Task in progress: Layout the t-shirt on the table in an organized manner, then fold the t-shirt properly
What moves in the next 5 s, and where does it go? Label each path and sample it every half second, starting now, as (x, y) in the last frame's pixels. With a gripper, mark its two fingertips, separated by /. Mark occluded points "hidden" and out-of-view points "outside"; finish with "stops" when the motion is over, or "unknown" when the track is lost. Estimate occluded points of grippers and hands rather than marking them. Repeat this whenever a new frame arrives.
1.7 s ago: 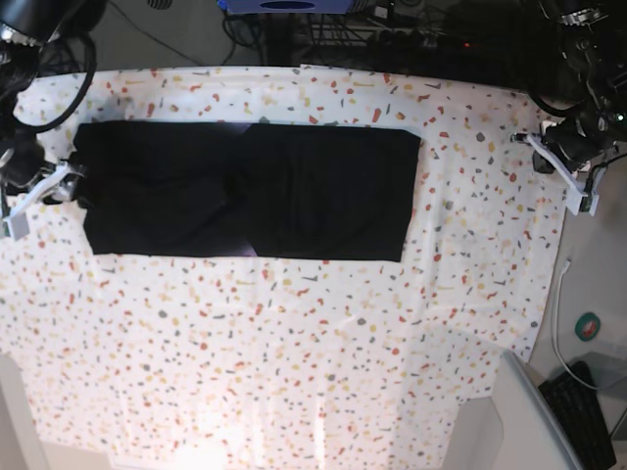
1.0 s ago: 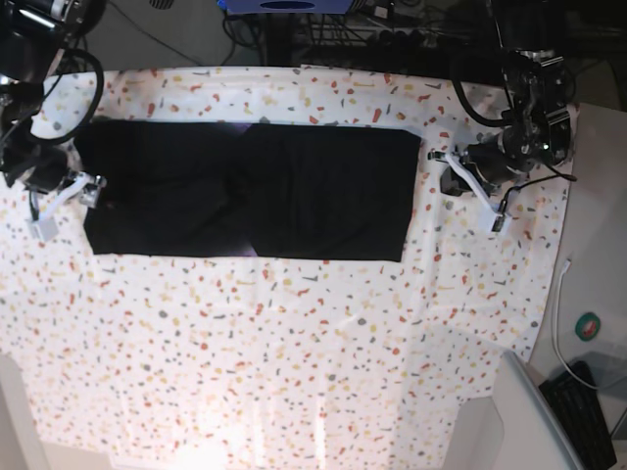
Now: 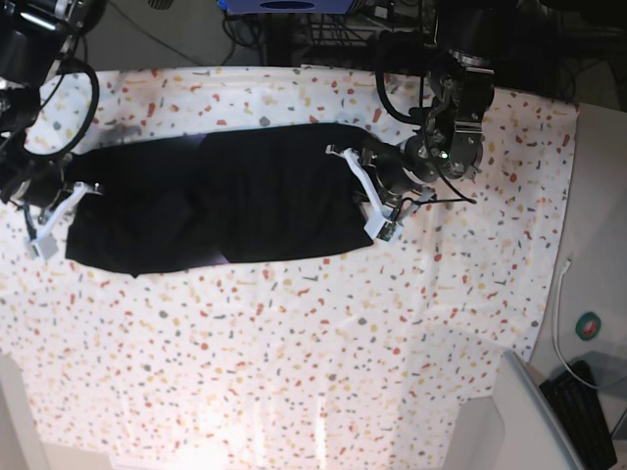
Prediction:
black t-shirt with sun print: (225, 197) (241, 201) (257, 204) (270, 207) (277, 208) (279, 208) (280, 207) (282, 207) (283, 207) (286, 207) (291, 209)
robot's left gripper: (349, 197)/(349, 197) (343, 207)/(343, 207) (342, 205)/(342, 205) (342, 204)/(342, 204) (342, 204)/(342, 204) (344, 204)/(344, 204) (344, 204)/(344, 204) (344, 204)/(344, 204) (401, 199)/(401, 199) (550, 158)/(550, 158) (555, 159)/(555, 159)
robot's right gripper: (105, 218)/(102, 218) (143, 234)/(140, 235) (211, 229)/(207, 229) (247, 242)/(244, 241) (278, 246)/(274, 245) (281, 232)/(277, 231) (287, 221)/(283, 220) (301, 230)/(298, 230) (313, 228)/(285, 222) (365, 214)/(333, 216) (338, 252)/(321, 253)

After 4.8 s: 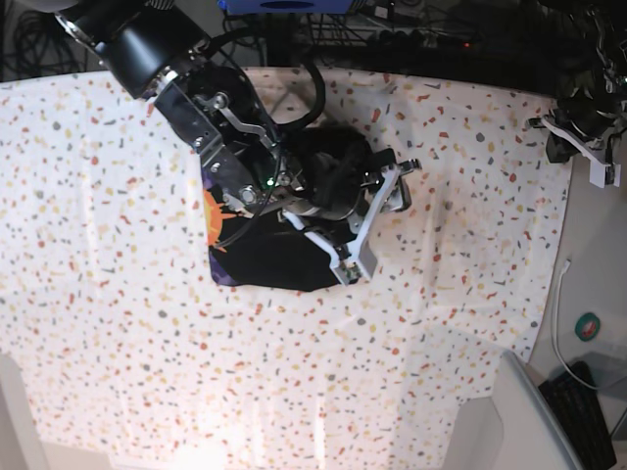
black t-shirt with sun print: (291, 209) (290, 209) (290, 209) (289, 209) (289, 209) (296, 203) (275, 200) (253, 197) (232, 194) (222, 190) (220, 190)
robot's left gripper: (554, 159)/(554, 159) (554, 159)/(554, 159) (542, 164)/(541, 164) (469, 218)/(422, 223) (361, 208)/(316, 216) (350, 190)/(344, 192) (350, 234)/(346, 228) (251, 242)/(249, 235) (247, 252)/(245, 244) (229, 247)/(228, 240) (233, 248)/(232, 241)
robot's right gripper: (399, 211)/(365, 219) (316, 210)/(315, 210) (333, 163)/(333, 163) (230, 190)/(230, 190) (139, 197)/(139, 197) (86, 208)/(86, 208) (80, 210)/(80, 210) (81, 197)/(81, 197) stops

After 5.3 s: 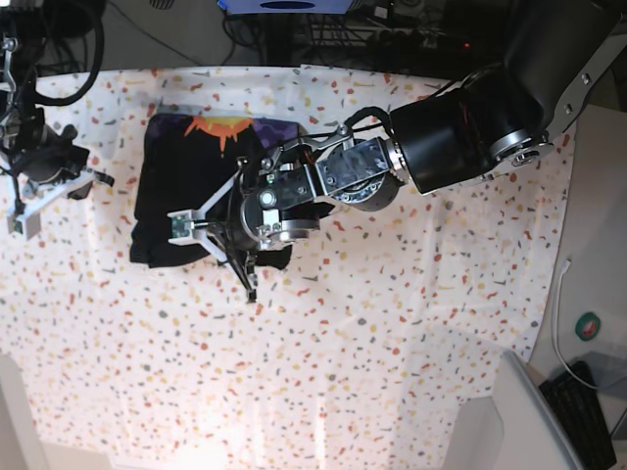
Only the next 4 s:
robot's left gripper: (223, 253)/(222, 240) (227, 322)/(208, 276) (282, 224)/(282, 223) (272, 161)/(272, 161) (323, 188)/(323, 188) (366, 24)/(365, 24) outside outside outside
robot's right gripper: (81, 200)/(81, 200) (81, 199)/(81, 199) (163, 184)/(163, 184) (159, 149)/(159, 149) (125, 155)/(124, 155) outside outside outside outside

